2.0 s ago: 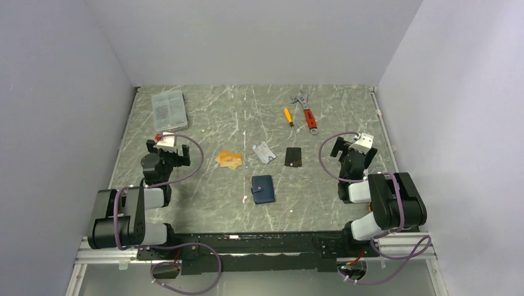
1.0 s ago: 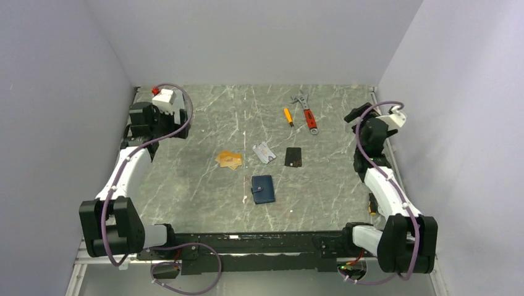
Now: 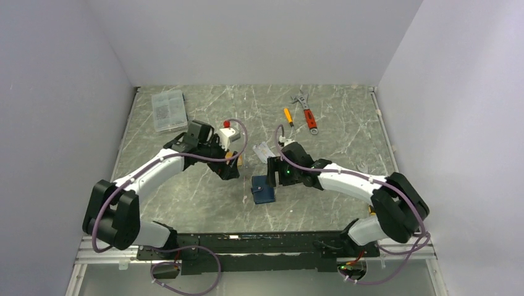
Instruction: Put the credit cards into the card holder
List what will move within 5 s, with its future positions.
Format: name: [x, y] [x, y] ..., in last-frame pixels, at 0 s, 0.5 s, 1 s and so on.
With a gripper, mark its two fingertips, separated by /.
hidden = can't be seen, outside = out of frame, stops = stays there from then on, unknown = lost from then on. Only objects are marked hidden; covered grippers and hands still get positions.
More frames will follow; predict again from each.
robot's left gripper: [227, 163]/[239, 176] [240, 177]/[249, 193] [244, 178]/[251, 199] [252, 178]/[254, 201] [240, 167]/[247, 188] [235, 166]/[244, 186] [237, 170]/[245, 189] [242, 178]/[251, 196] [243, 182]/[253, 198] [243, 184]/[255, 194] [244, 190]/[257, 195]
robot's right gripper: [267, 182]/[283, 179] [261, 165]/[275, 163] [265, 173]/[273, 171] [282, 187]/[287, 187] [277, 176]/[287, 175] [269, 173]/[278, 171] [284, 192]/[288, 192] [274, 181]/[284, 178] [269, 188]/[278, 185] [277, 195]/[277, 195] [277, 192]/[277, 192]

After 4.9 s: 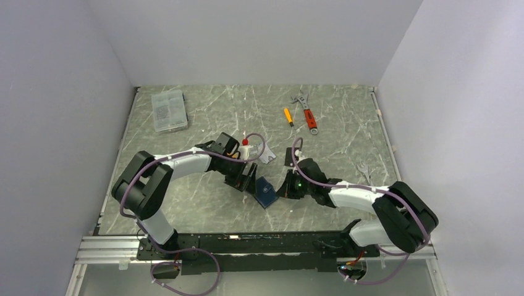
blue card holder: [265, 192] [264, 184] [264, 177] [268, 177] [273, 176] [275, 166] [274, 162] [271, 157] stops
robot's left gripper: [243, 190]/[256, 195] [250, 186]/[263, 187] [260, 176]/[265, 177] [265, 173]/[266, 173] [268, 173]/[269, 173] [269, 163]/[269, 163] [266, 159]/[266, 159] [262, 153]/[262, 153] stops
robot's right gripper: [278, 193]/[278, 193] [272, 187]/[272, 188] [273, 186]/[273, 186] [274, 187]/[275, 187] [282, 183]/[292, 183] [288, 164]/[297, 164] [287, 164]/[293, 162] [291, 158]/[298, 155] [280, 147]/[286, 145] [276, 142]/[276, 142] [275, 142]/[275, 142]

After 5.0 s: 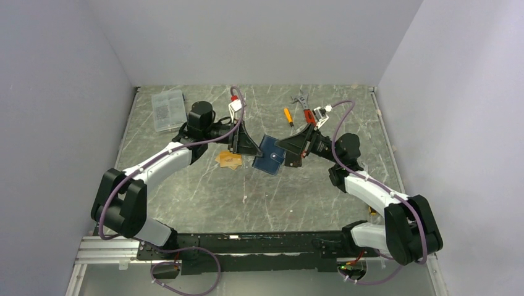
blue card holder: [269, 155] [261, 151] [247, 141] stops
robot's left gripper: [262, 153]/[262, 154] [261, 152]/[261, 152] [246, 142]/[246, 142] stops
robot's right gripper: [275, 143]/[275, 143] [266, 138]/[266, 138] [266, 124]/[277, 118] [251, 152]/[265, 138] [250, 150]/[261, 137] [249, 141]/[252, 136] [250, 135]/[251, 135] [270, 126]/[270, 126] [261, 134]/[281, 126] [247, 151]/[263, 138] [251, 142]/[253, 140]

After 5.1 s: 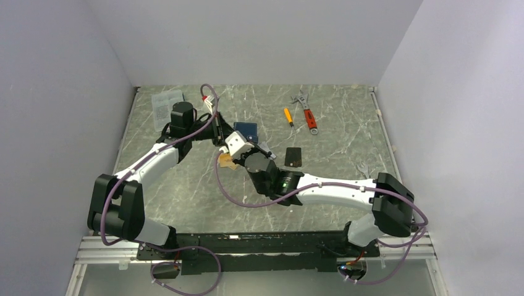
blue card holder: [246, 137] [246, 139] [253, 154] [259, 177] [260, 187] stops
robot's left gripper: [245, 139]/[245, 139] [246, 140]/[246, 140] [249, 149]/[249, 149] [261, 179]/[261, 179] [251, 182]/[263, 183] [245, 150]/[256, 160] [217, 145]/[229, 156] [214, 153]/[227, 163] [210, 149]/[225, 158] [209, 135]/[217, 149] [216, 146]/[221, 163]
robot's right gripper: [251, 140]/[252, 140] [260, 130]/[261, 130] [267, 129]/[286, 125] [281, 147]/[302, 146] [274, 166]/[293, 164] [264, 180]/[285, 175] [262, 182]/[277, 176] [272, 183]/[284, 178] [258, 156]/[272, 152] [247, 146]/[256, 147] [243, 145]/[249, 147]

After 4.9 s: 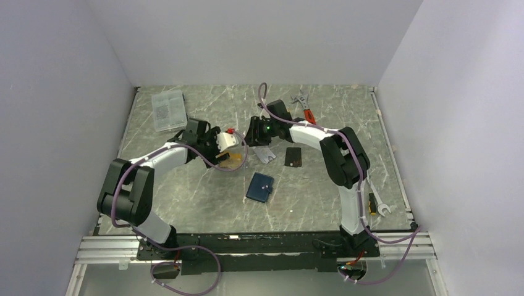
robot's left gripper: [215, 144]/[220, 160] [217, 145]/[222, 162] [219, 146]/[223, 164] [220, 145]/[222, 163] [221, 146]/[223, 162] [222, 151]/[223, 163] [223, 152]/[224, 164] [213, 136]/[219, 153] [221, 139]/[226, 158] [225, 144]/[224, 161] [226, 158]/[225, 169]
robot's right gripper: [243, 144]/[249, 145] [242, 147]/[248, 148] [241, 149]/[247, 150] [238, 148]/[244, 150] [238, 151]/[244, 153] [238, 153]/[243, 155] [239, 157]/[240, 158] [239, 152]/[239, 153] [239, 154]/[239, 154] [234, 160]/[234, 160] [232, 158]/[232, 158]

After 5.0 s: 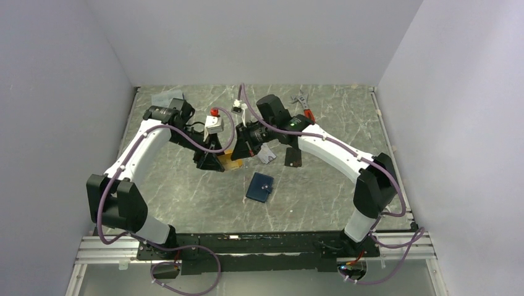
orange credit card: [231, 159] [233, 155] [236, 148] [238, 139] [240, 131] [241, 126] [240, 128] [240, 129] [240, 128] stops
robot's left gripper: [226, 158]/[225, 169] [227, 164]/[227, 164] [237, 148]/[237, 148] [244, 131]/[244, 131] [244, 125]/[244, 125] [243, 124]/[243, 125] [236, 129]/[235, 130] stops
robot's right gripper: [232, 158]/[232, 158] [230, 158]/[231, 157] [253, 138]/[266, 129] [256, 128]/[263, 124] [251, 122]/[254, 119] [244, 119]/[244, 119] [242, 119]/[243, 119] [242, 127]/[242, 126] [239, 136]/[240, 136] stops

